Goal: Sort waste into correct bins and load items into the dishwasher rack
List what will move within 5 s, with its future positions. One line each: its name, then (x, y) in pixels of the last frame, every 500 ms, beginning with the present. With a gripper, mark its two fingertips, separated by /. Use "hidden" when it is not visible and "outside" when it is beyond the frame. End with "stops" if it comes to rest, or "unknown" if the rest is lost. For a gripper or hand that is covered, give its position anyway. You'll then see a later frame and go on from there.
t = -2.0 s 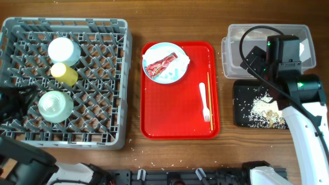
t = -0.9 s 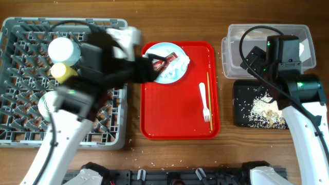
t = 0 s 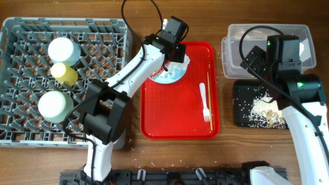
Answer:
crumpled white napkin: (175, 65) (175, 65) (175, 65) (174, 66) (174, 67) (173, 68) (172, 69) (171, 70) stops
robot's left gripper: (156, 48)/(178, 53) (92, 22)/(123, 17) (37, 54)/(60, 33) stops
robot's right gripper: (251, 56)/(277, 73) (251, 56)/(277, 73) (232, 57)/(255, 72) (175, 55)/(194, 65) (155, 61)/(168, 66) (153, 66)/(160, 69) (154, 64)/(162, 68) (169, 47)/(183, 49) (165, 61)/(175, 59) (181, 46)/(181, 46) (159, 50)/(177, 51)

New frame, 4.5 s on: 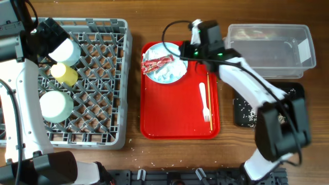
light blue plate: (164, 63) (164, 63) (164, 63) (164, 63) (161, 63) (157, 64) (160, 65) (165, 67) (168, 69) stops
red wrapper: (157, 64) (161, 65) (165, 67) (168, 68) (168, 72) (160, 88) (149, 103) stops
crumpled white napkin: (171, 70) (170, 70) (169, 70) (168, 70) (165, 69) (161, 69) (164, 70) (169, 71) (170, 73) stops
crumpled white napkin: (156, 57) (156, 57) (156, 57) (156, 57) (153, 58) (149, 60) (152, 61) (158, 63) (160, 66) stops
robot's right gripper: (181, 46)/(181, 46) (159, 50)/(177, 51) (170, 60)/(170, 60) (192, 40)/(192, 40) (174, 61)/(193, 56) (176, 69)/(186, 68) (158, 68)/(167, 67) (178, 71)/(184, 71) (178, 74)/(179, 74) (187, 59)/(196, 60) (177, 78)/(177, 77)

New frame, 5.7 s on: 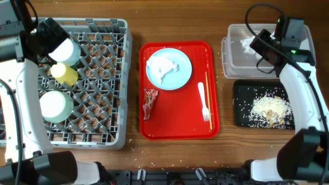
red wrapper: (149, 103) (149, 103) (149, 103) (149, 103) (149, 103) (148, 103) (165, 91) (256, 49) (259, 54) stops
crumpled white napkin: (252, 45) (259, 56) stops
crumpled white napkin: (161, 67) (161, 67) (196, 63) (231, 59) (244, 58) stops
robot's right gripper: (254, 38)/(264, 46) (170, 56)/(192, 55) (171, 65)/(173, 65) (249, 35)/(249, 35) (226, 49)/(242, 56) (144, 115)/(160, 113) (160, 110)/(160, 110) (241, 32)/(261, 46) (179, 86)/(203, 86) (166, 82)/(189, 84) (205, 65)/(229, 75)

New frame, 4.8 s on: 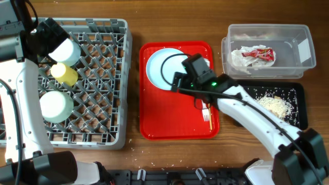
robot's left gripper: (37, 54)/(60, 33) (37, 54)/(60, 33) (80, 52)/(97, 30) (182, 80)/(196, 75) (196, 98)/(207, 95) (202, 100)/(202, 100) (199, 108)/(205, 108) (201, 108)/(214, 107) (202, 114)/(212, 114) (202, 113)/(209, 113) (203, 114)/(207, 114)
robot's right gripper: (175, 82)/(198, 87) (275, 67)/(296, 89) stops

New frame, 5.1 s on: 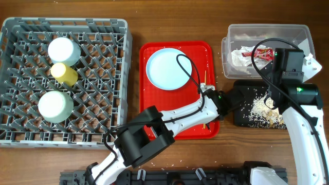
white plastic fork: (204, 102) (203, 102) hidden (115, 45) (102, 57) (102, 63) stops
wooden chopstick: (205, 100) (205, 100) (205, 100) (205, 100) (205, 100) (205, 100) (204, 100) (204, 99) (186, 81) (108, 53) (99, 57)
robot's left gripper: (203, 114)/(206, 114) (202, 109)/(203, 109) (157, 69)/(157, 69) (109, 55)/(109, 55) (96, 66)/(104, 65) (157, 70)/(166, 72) (203, 98)/(213, 101) (203, 103)/(205, 103) (190, 73)/(190, 74) (100, 50)/(100, 50) (95, 61)/(106, 60)

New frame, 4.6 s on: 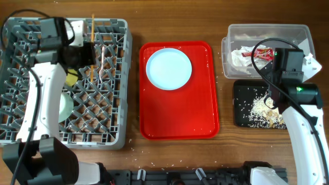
light blue plate: (169, 69) (169, 69) (169, 69) (168, 70) (157, 63) (131, 50) (119, 52) stops
wooden chopstick: (92, 48) (100, 59) (109, 70) (109, 70) hidden (109, 70) stops
robot's left gripper: (94, 53)/(94, 53) (98, 60)/(110, 57) (183, 70)/(200, 81) (184, 82)/(190, 86) (188, 72)/(188, 72) (120, 37)/(120, 37) (107, 37)/(107, 37) (105, 40)/(108, 37) (95, 104)/(115, 98) (97, 112)/(121, 109) (109, 110)/(131, 114)

